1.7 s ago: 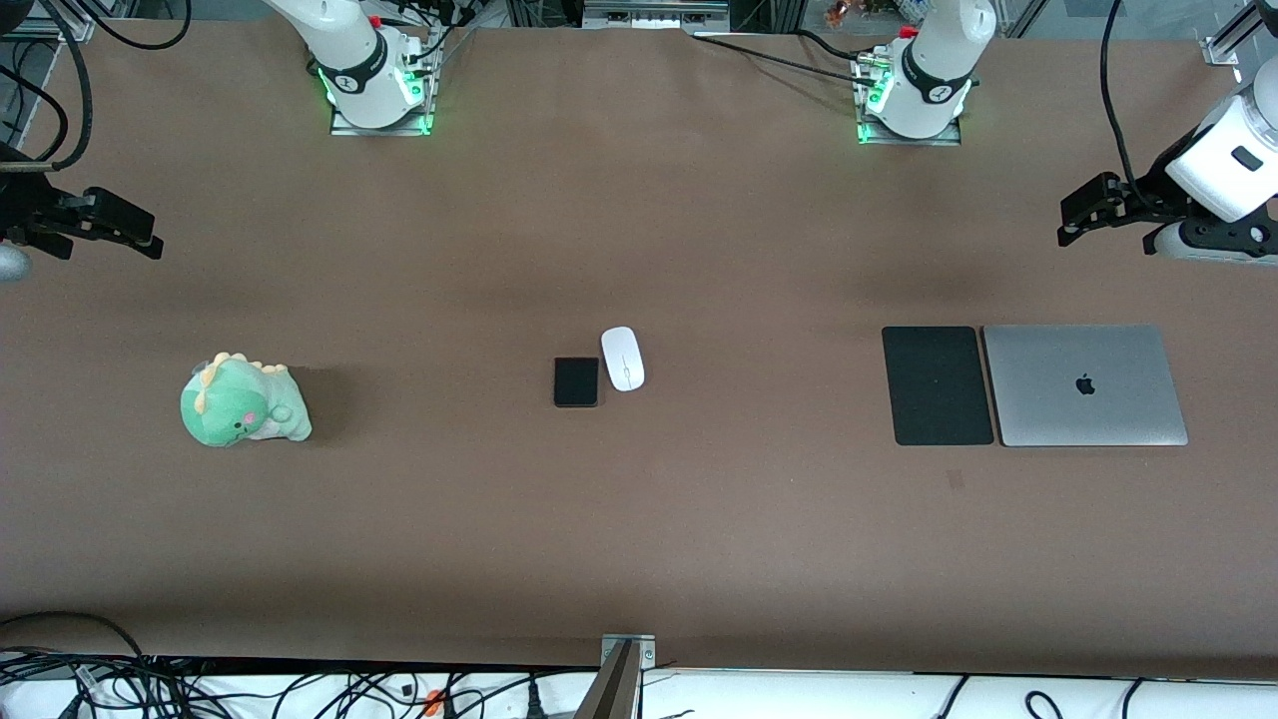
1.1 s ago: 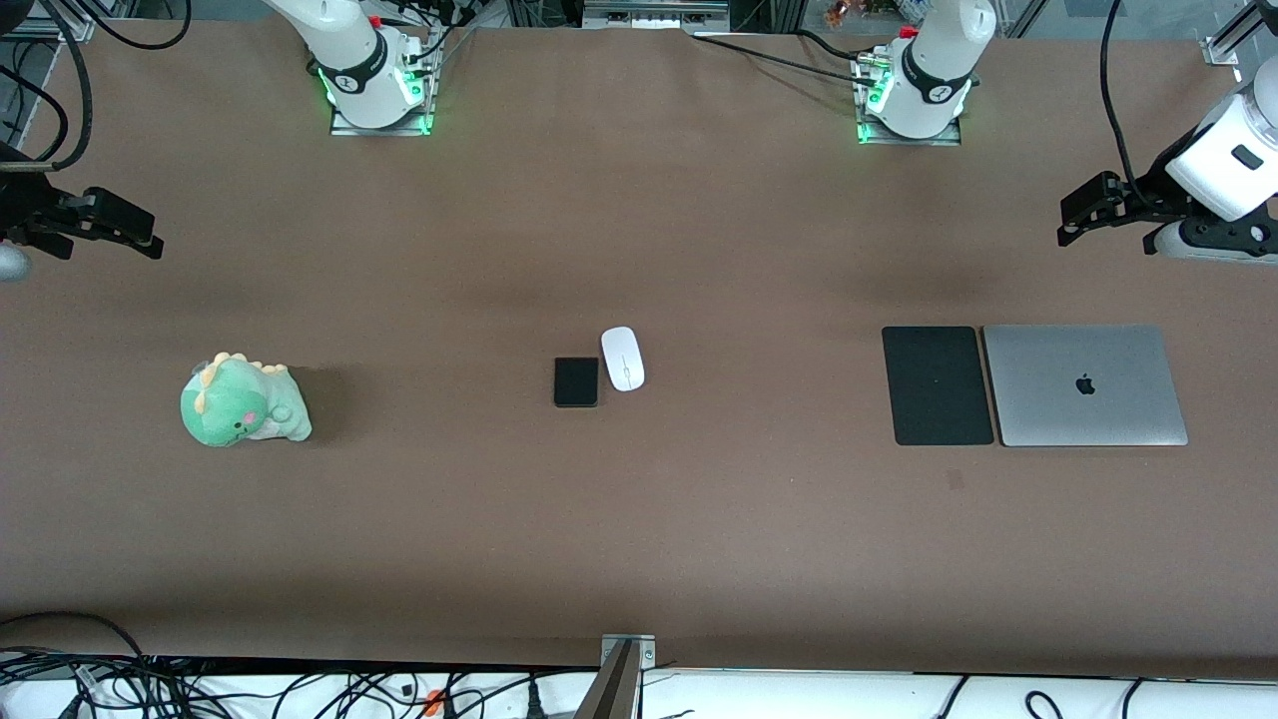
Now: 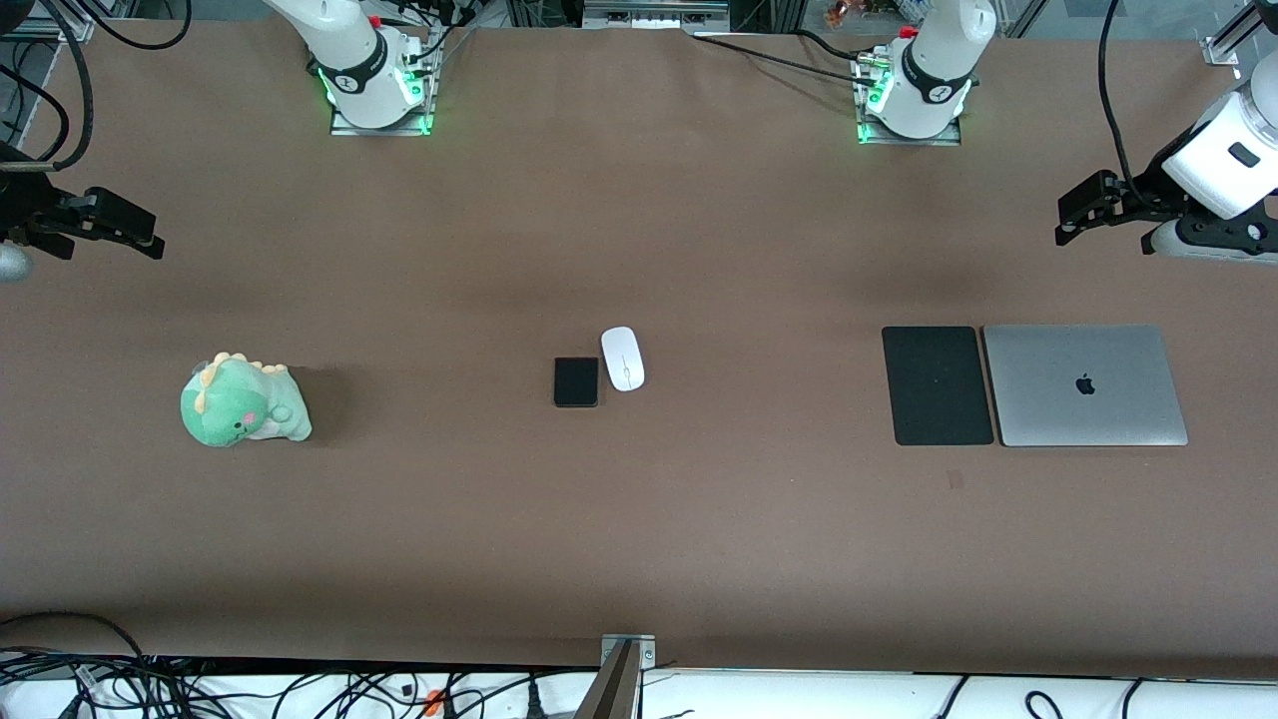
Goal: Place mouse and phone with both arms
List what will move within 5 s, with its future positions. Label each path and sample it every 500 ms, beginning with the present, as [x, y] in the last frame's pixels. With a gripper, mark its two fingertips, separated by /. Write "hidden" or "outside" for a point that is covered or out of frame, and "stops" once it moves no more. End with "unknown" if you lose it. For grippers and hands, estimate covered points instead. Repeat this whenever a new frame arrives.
robot's left gripper: [1060, 238]/[1140, 245] [1060, 238]/[1140, 245] [1058, 238]/[1138, 245] [935, 264]/[1006, 263] [752, 298]/[815, 286] [627, 340]/[680, 320] [600, 338]/[649, 319] [597, 348]/[645, 331] [597, 351]/[643, 336] [604, 356]/[636, 347] [606, 362]/[639, 353]
robot's right gripper: [74, 251]/[157, 251] [82, 252]/[162, 251] [81, 251]/[162, 251] [81, 251]/[162, 251] [82, 252]/[163, 251] [97, 260]/[175, 259] [106, 264]/[183, 263] [114, 267]/[190, 266] stops

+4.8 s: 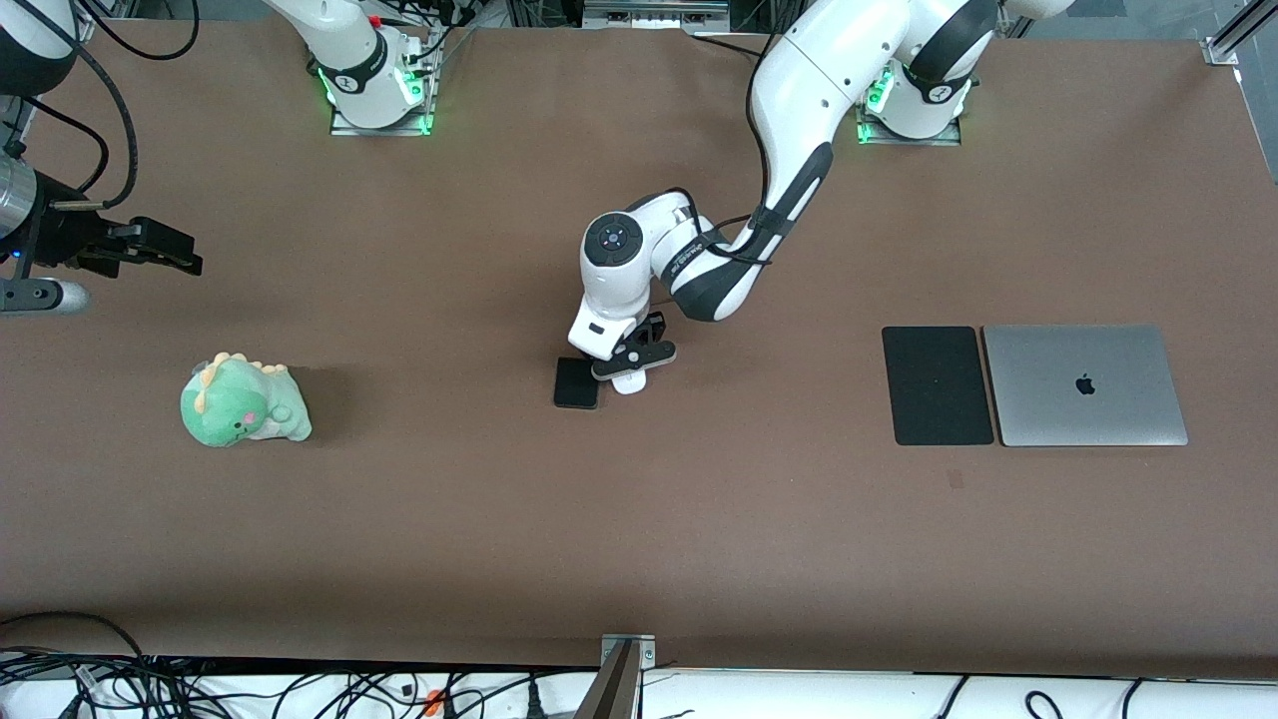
white computer mouse: [625, 362] [644, 375] [691, 395] hidden hidden [940, 383] stops
small black phone: [577, 383] [577, 383] [577, 383] [577, 383] [577, 383] [577, 383] [577, 383] [577, 383] [577, 383] [569, 389] [493, 412]
robot's left gripper: [604, 356]/[636, 348] [623, 367]/[657, 359] [712, 392]/[749, 389] [834, 380]/[873, 382] [924, 378]/[961, 380] [923, 377]/[957, 377] [918, 377]/[970, 377] [961, 367]/[1028, 367] [1030, 297]/[1116, 305] [1058, 255]/[1146, 266] [1065, 246]/[1151, 258]
robot's right gripper: [119, 269]/[195, 268] [122, 270]/[198, 268] [187, 300]/[256, 298] [320, 351]/[385, 357] [436, 389]/[495, 399] [512, 386]/[564, 398] [537, 378]/[588, 389] [549, 378]/[599, 387] [548, 385]/[599, 391] [552, 388]/[594, 393] [470, 415]/[517, 414]

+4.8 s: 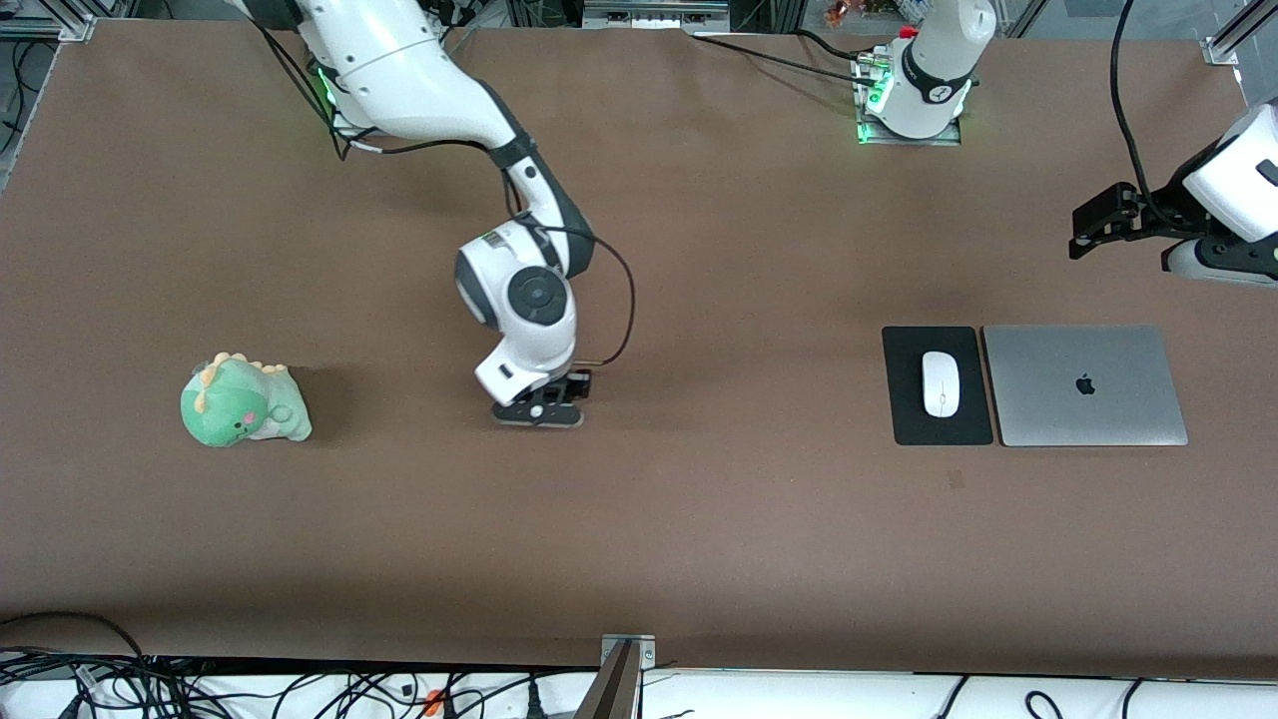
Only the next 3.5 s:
small black phone: [557, 397] [412, 429] [381, 422] [371, 417] stops
robot's right gripper: [521, 396]/[565, 399] [391, 430]/[439, 429] [357, 426]/[401, 426] [345, 421]/[390, 420] [336, 425]/[390, 424] [307, 416]/[364, 416] [231, 355]/[294, 354] [120, 288]/[194, 290]

